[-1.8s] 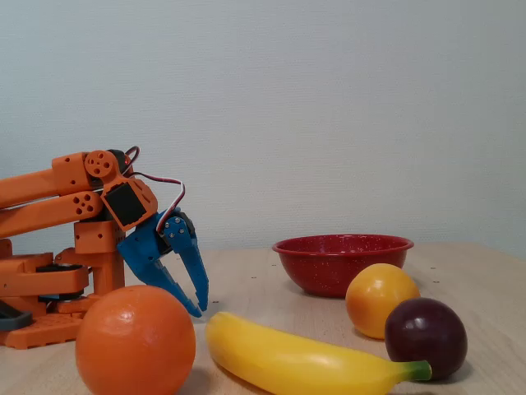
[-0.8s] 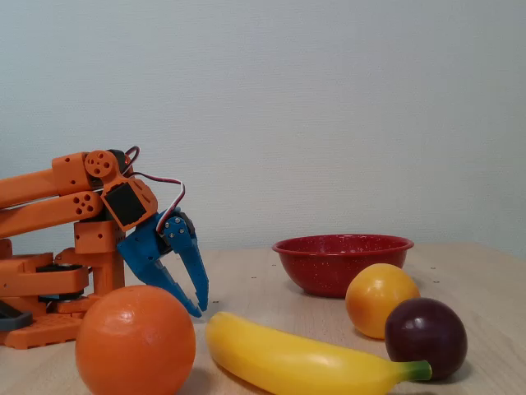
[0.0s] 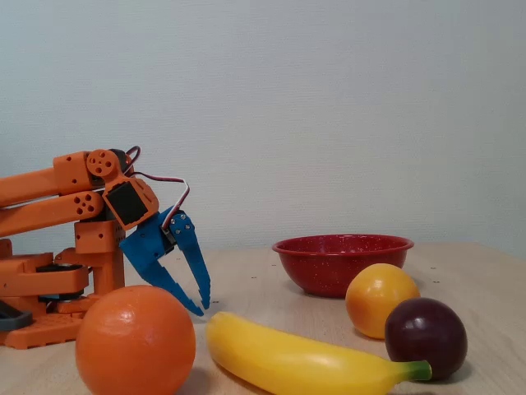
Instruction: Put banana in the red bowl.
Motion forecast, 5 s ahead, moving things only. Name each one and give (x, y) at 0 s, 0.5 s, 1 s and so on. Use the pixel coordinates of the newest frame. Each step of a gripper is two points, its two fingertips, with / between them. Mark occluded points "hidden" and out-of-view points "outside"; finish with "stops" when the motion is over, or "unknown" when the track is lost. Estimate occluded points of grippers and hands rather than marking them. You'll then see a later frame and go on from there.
gripper: (196, 319)/(196, 319) (207, 280)/(207, 280) (230, 247)/(230, 247) (257, 247)/(266, 245) (245, 284)/(303, 275) (241, 321)/(315, 308) (252, 319)/(328, 299) (235, 309)/(311, 288) (210, 334)/(284, 309) (209, 349)/(283, 323) (211, 372)/(283, 343)

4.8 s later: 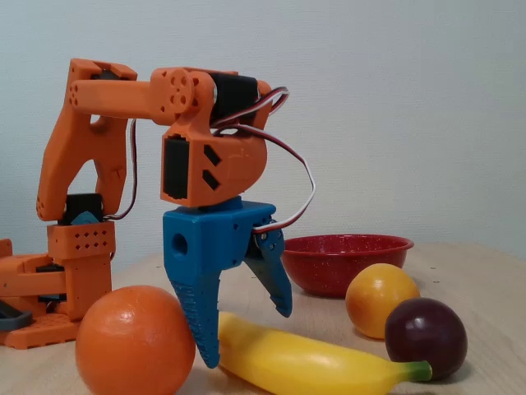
yellow banana: (307, 360) (307, 360) (307, 360) (307, 360) (304, 359) (302, 358) (304, 359) (299, 358) (307, 296) (300, 243) (281, 197)
gripper: (210, 362)/(282, 334) (212, 382)/(283, 354) (218, 393)/(287, 366) outside/(288, 375) outside/(277, 384) outside/(278, 384) outside/(283, 383) (235, 388)/(274, 376) (245, 323)/(287, 313) (237, 272)/(278, 264) (232, 241)/(272, 233)

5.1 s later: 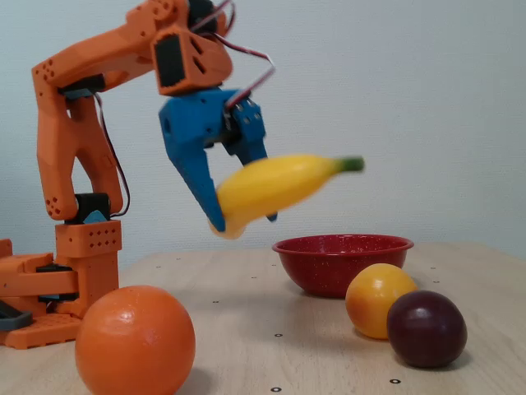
yellow banana: (276, 188) (269, 186) (308, 174) (301, 176) (312, 185) (328, 201) (346, 221) (349, 225) (341, 239) stops
gripper: (227, 233)/(268, 225) (222, 227)/(261, 219) (276, 213)/(305, 201) (269, 209)/(296, 198) (277, 207)/(302, 198) (299, 232)/(321, 224) (322, 245)/(341, 235) (324, 248)/(345, 236) (335, 242)/(365, 222) (340, 241)/(340, 241) (333, 205)/(333, 205)

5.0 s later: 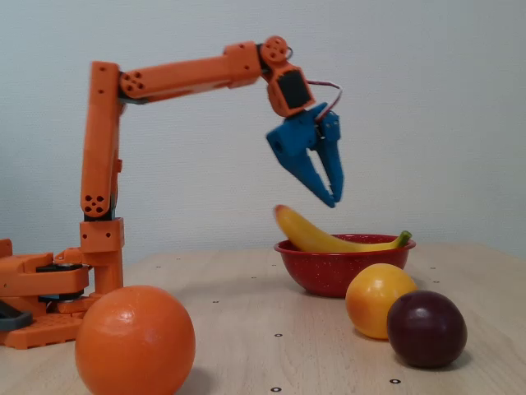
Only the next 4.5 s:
gripper: (333, 205)/(333, 205) (289, 191)/(289, 191) (242, 231)/(242, 231) (231, 272)/(231, 272) (214, 310)/(214, 310) (210, 317)/(210, 317) stops

